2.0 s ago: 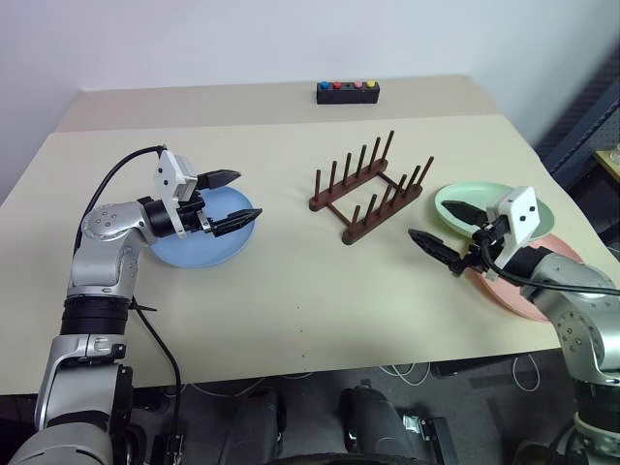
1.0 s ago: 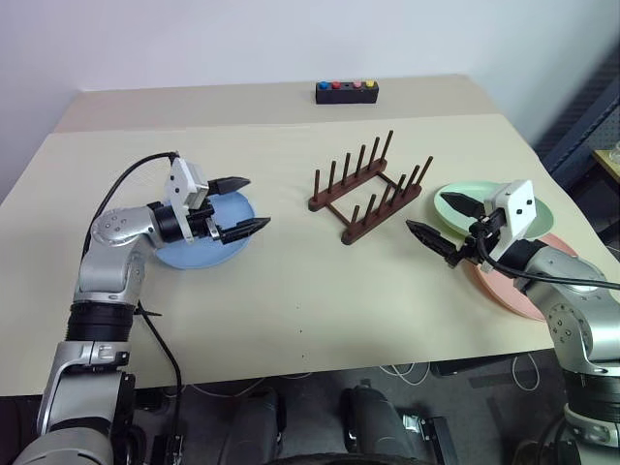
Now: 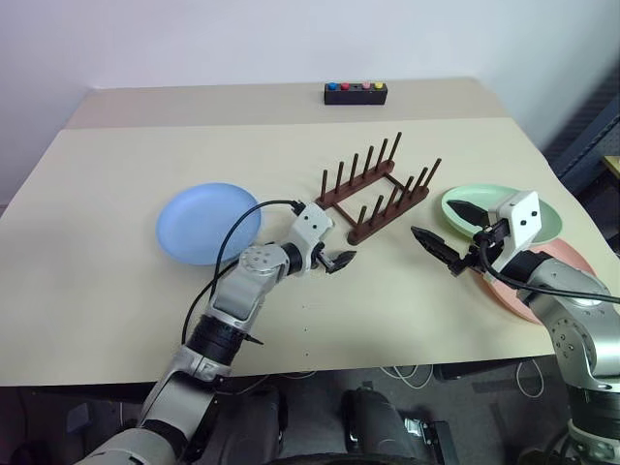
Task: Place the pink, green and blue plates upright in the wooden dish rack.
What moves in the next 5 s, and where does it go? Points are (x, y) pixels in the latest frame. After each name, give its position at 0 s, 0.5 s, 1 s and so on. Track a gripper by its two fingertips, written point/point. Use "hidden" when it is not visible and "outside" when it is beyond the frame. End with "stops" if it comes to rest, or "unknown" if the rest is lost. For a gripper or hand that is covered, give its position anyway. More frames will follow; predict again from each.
wooden dish rack: (372, 191) (372, 189) (371, 187) (360, 188) (369, 210) (375, 218) stops
left gripper: (329, 225)/(356, 252) (340, 226)/(359, 245) (349, 230)/(360, 240) (329, 229)/(340, 237) (322, 241)/(330, 253) (323, 245)/(330, 259) (323, 243)/(329, 257) (316, 230)/(321, 243) (308, 216)/(313, 229) (316, 231)/(318, 236) (331, 262)/(332, 265)
right gripper: (447, 201)/(411, 227) (453, 203)/(416, 228) (459, 205)/(421, 230) (463, 198)/(424, 223) (461, 196)/(423, 222) (451, 215)/(418, 245) (450, 227)/(421, 261) (450, 224)/(421, 257) (450, 221)/(422, 253) (439, 235)/(424, 251) (423, 253)/(420, 256)

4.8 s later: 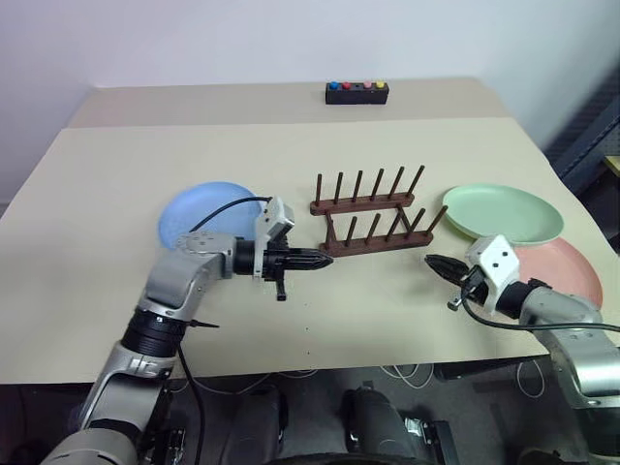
wooden dish rack: (376, 217) (376, 217) (371, 208) (366, 200) (364, 193) stops
left gripper: (332, 258)/(333, 261) (330, 268)/(330, 271) (328, 251)/(328, 254) (325, 234)/(326, 237) (328, 227)/(329, 230) (330, 224)/(331, 226) (331, 223)/(332, 226) (320, 216)/(327, 229) (288, 201)/(301, 233) (272, 187)/(277, 228) (265, 184)/(264, 231)
right gripper: (427, 256)/(424, 259) (417, 248)/(415, 251) (414, 241)/(412, 244) (412, 233)/(409, 236) (411, 224)/(408, 227) (411, 220)/(408, 222) (405, 220)/(403, 224) (414, 213)/(399, 226) (449, 206)/(418, 235) (487, 251)/(456, 279) (513, 282)/(484, 308)

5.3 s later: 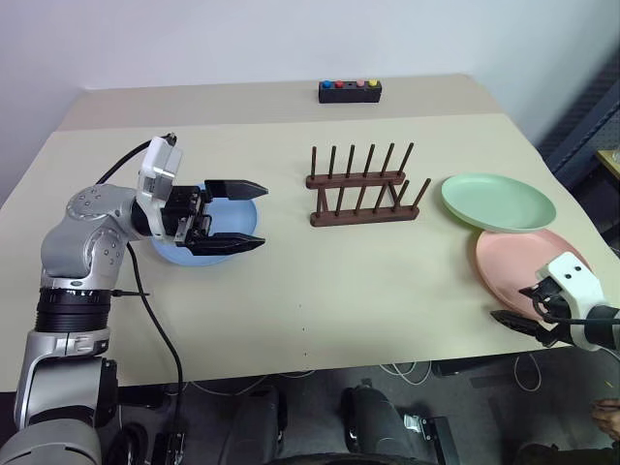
pink plate: (535, 271) (545, 270) (518, 291) (504, 186) (494, 113) (471, 97) (453, 112) (443, 128) (432, 145) (426, 149) (421, 151)
green plate: (497, 202) (504, 204) (486, 207) (485, 207) (482, 206) stops
left gripper: (268, 191)/(265, 241) (273, 201)/(270, 250) (273, 201)/(270, 250) (271, 197)/(271, 244) (270, 184)/(273, 230) (266, 182)/(271, 228) (265, 185)/(271, 232) (266, 188)/(272, 235) stops
right gripper: (518, 291)/(490, 313) (520, 295)/(511, 302) (513, 306)/(504, 318) (525, 199)/(520, 201) (524, 100)/(519, 103) (506, 73)/(502, 76) (486, 87)/(481, 89) (472, 103)/(467, 105) (458, 119)/(453, 121) (460, 112)/(455, 123) (470, 114)/(461, 133)

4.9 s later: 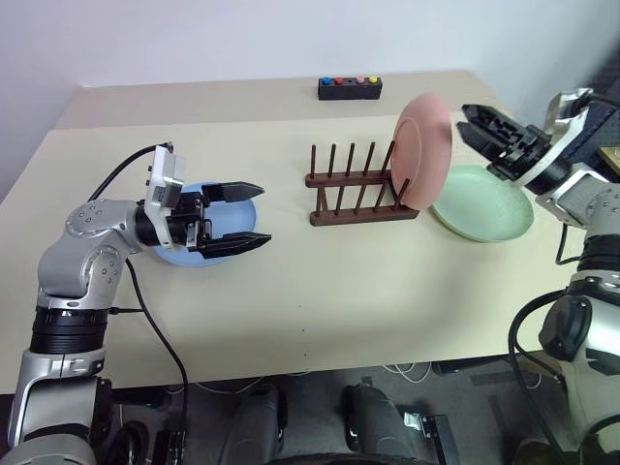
green plate: (481, 205) (478, 203) (476, 201) (478, 201) (496, 202) (532, 120) (550, 34) (500, 20) (421, 68) (404, 86) (398, 104)
left gripper: (264, 191)/(271, 236) (279, 192)/(285, 237) (294, 192)/(301, 237) (299, 204)/(310, 248) (303, 213)/(318, 256) (301, 205)/(314, 247) (295, 199)/(308, 240) (283, 195)/(296, 236) (278, 196)/(290, 236) stops
right gripper: (462, 107)/(456, 124) (504, 146)/(481, 171) (512, 202)/(480, 235) (494, 218)/(475, 238) (481, 228)/(475, 233) (526, 128)/(520, 132) (564, 19)/(559, 21) (550, 6)/(545, 6) (459, 37)/(453, 40) (435, 62)/(429, 64) (421, 82)/(416, 85)

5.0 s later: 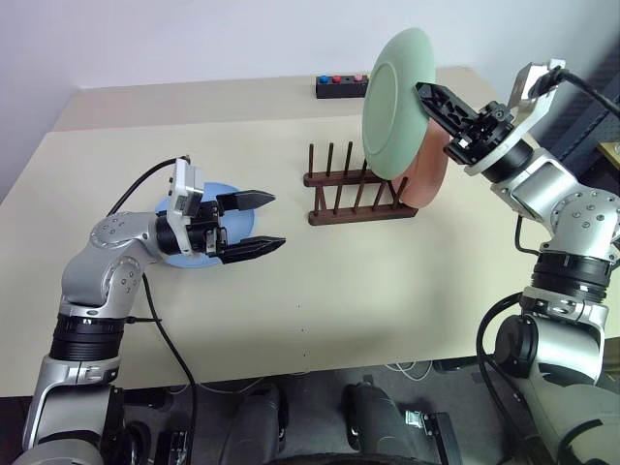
green plate: (398, 104) (392, 121) (386, 136) (378, 149) stops
left gripper: (275, 198)/(286, 239) (276, 198)/(287, 239) (277, 198)/(288, 240) (277, 198)/(288, 242) (278, 199)/(288, 242) (235, 187)/(238, 218) (163, 171)/(155, 179) (165, 213)/(152, 215) (179, 222)/(161, 224) (176, 224)/(164, 227) (171, 228)/(168, 231)
right gripper: (421, 82)/(416, 85) (412, 102)/(406, 105) (402, 117)/(396, 119) (406, 111)/(395, 111) (436, 58)/(426, 58) (437, 93)/(423, 124) (407, 166)/(394, 219) (401, 163)/(388, 211) (402, 162)/(387, 207) stops

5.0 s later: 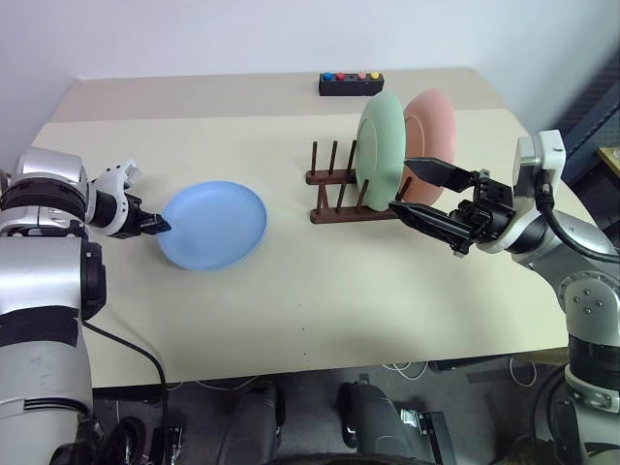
blue plate: (212, 226) (222, 214) (225, 152) (235, 94) (254, 94) (266, 87) (279, 79) (316, 92) (339, 95) (337, 97) (341, 93)
left gripper: (171, 228)/(168, 231) (180, 210)/(177, 213) (180, 160)/(178, 164) (186, 119)/(185, 124) (205, 123)/(204, 128) (223, 129)/(223, 134) (240, 136)/(241, 140) (263, 138)/(263, 143) (273, 132)/(273, 136) (270, 134)/(270, 138) (285, 130)/(254, 141)
right gripper: (403, 161)/(388, 203) (405, 163)/(390, 204) (395, 172)/(380, 219) (406, 171)/(386, 219) (417, 129)/(386, 189) (383, 136)/(368, 186) (350, 143)/(351, 182) (338, 152)/(343, 188) (335, 164)/(342, 191) (334, 183)/(338, 188) (335, 181)/(339, 186)

